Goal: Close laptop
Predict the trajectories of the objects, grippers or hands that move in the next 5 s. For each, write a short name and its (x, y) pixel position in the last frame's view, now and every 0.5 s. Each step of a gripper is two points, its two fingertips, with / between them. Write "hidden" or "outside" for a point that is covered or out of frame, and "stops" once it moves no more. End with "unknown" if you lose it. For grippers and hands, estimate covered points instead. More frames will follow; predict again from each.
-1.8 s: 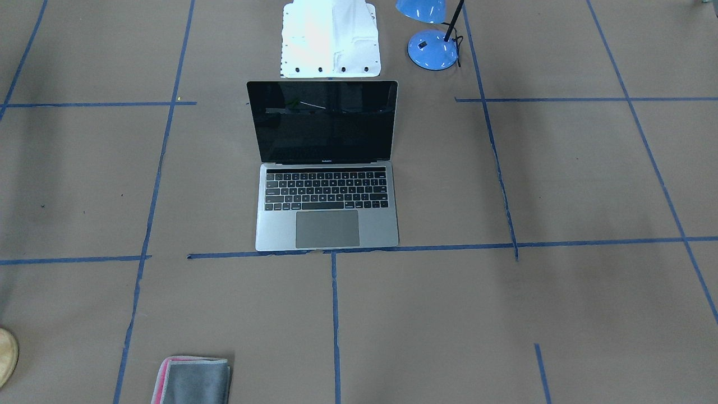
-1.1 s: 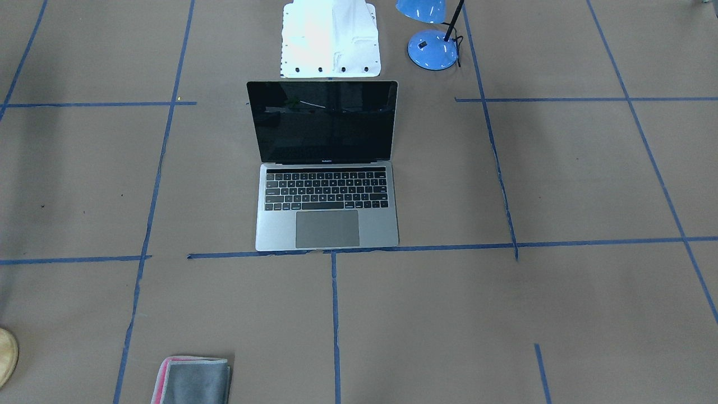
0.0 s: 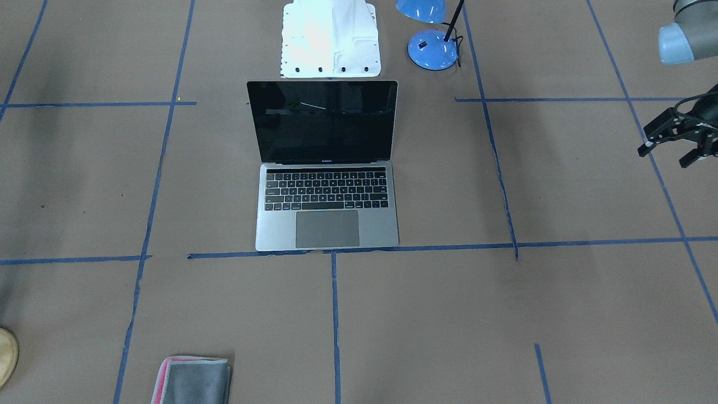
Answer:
robot's left gripper: (684, 165)/(644, 154) (619, 159)/(586, 146) (570, 145)/(543, 130) (538, 129)/(513, 112) (513, 124)/(488, 107) (482, 118)/(457, 100) (447, 106)/(426, 90) (417, 94)/(416, 93) (398, 83)/(398, 83) (393, 81)/(393, 81) (390, 82)/(390, 82)
robot's right gripper: outside (37, 135)/(0, 143) (96, 110)/(67, 126) (125, 87)/(101, 109) (155, 86)/(132, 107) (200, 74)/(177, 96) (234, 64)/(216, 85) (246, 71)/(239, 79) (262, 77)/(260, 79) (263, 81)/(262, 81) (270, 79)/(270, 79)

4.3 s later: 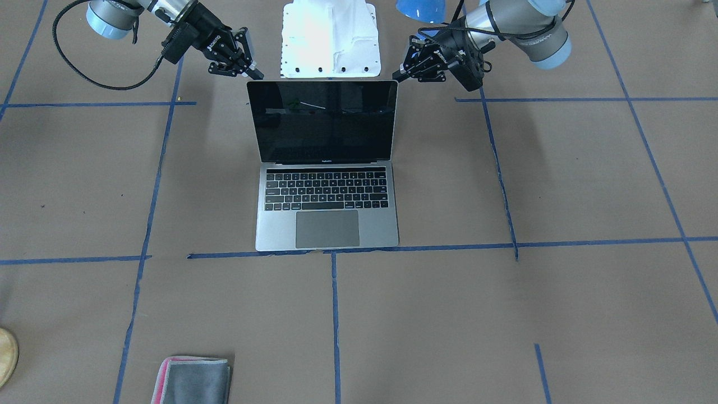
silver laptop: (325, 165) (325, 165) (325, 165) (325, 165) (325, 166) (325, 169) (325, 173) (325, 178) (325, 184) (325, 188) (325, 192)
robot's left gripper: (394, 80)/(394, 80) (391, 81)/(391, 81) (390, 82)/(389, 82) (389, 87)/(389, 87) (389, 91)/(389, 90) (387, 91)/(387, 91) (388, 92)/(388, 92) (389, 94)/(389, 94) (390, 100)/(390, 100) (383, 108)/(383, 108) (377, 122)/(377, 122)
robot's right gripper: (262, 79)/(262, 79) (267, 79)/(267, 80) (270, 81)/(270, 81) (264, 89)/(264, 89) (260, 93)/(260, 93) (259, 96)/(259, 96) (259, 102)/(258, 102) (259, 114)/(259, 114) (257, 123)/(257, 123) (261, 132)/(261, 132) (261, 138)/(260, 138)

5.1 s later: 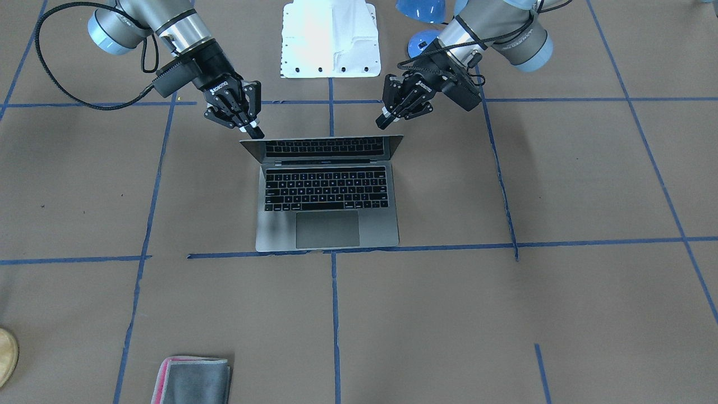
robot's left gripper: (380, 126)/(380, 126) (392, 143)/(392, 143) (387, 154)/(387, 154) (386, 168)/(385, 168) (391, 194)/(391, 194) (396, 222)/(396, 222) (395, 223)/(395, 223) (409, 212)/(392, 212) (454, 174)/(417, 176) (535, 148)/(493, 146) (669, 136)/(623, 128)
robot's right gripper: (260, 138)/(260, 138) (261, 140)/(260, 140) (267, 158)/(267, 158) (267, 182)/(267, 182) (279, 210)/(278, 210) (278, 230)/(278, 230) (280, 230)/(278, 230) (279, 221)/(255, 223) (241, 200)/(200, 202) (147, 182)/(98, 188) (15, 161)/outside

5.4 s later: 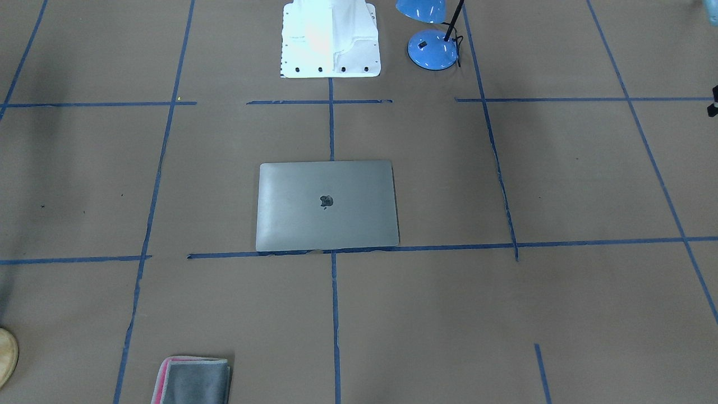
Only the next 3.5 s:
robot's left gripper: outside/(711, 113) outside stops

